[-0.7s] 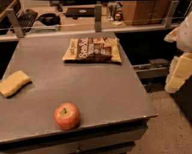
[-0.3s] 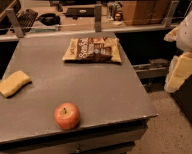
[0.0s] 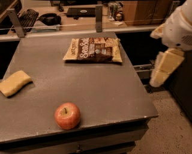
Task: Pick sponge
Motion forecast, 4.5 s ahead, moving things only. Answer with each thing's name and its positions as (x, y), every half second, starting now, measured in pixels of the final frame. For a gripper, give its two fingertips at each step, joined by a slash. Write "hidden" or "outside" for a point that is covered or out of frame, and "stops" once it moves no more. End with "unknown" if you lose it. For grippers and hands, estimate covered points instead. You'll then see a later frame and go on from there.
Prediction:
yellow sponge: (15, 84) (15, 84) (15, 84) (15, 84) (15, 84) (15, 84) (14, 84) (14, 84) (19, 81) (34, 70)
robot gripper: (155, 84)/(152, 35) (111, 77)/(108, 31) (73, 73)/(69, 31) (54, 79)/(54, 39) (40, 84)/(44, 47) (30, 87)/(36, 54) (23, 86)/(29, 63) (18, 85)/(23, 71) (24, 81)/(28, 70) (40, 70)/(43, 59)

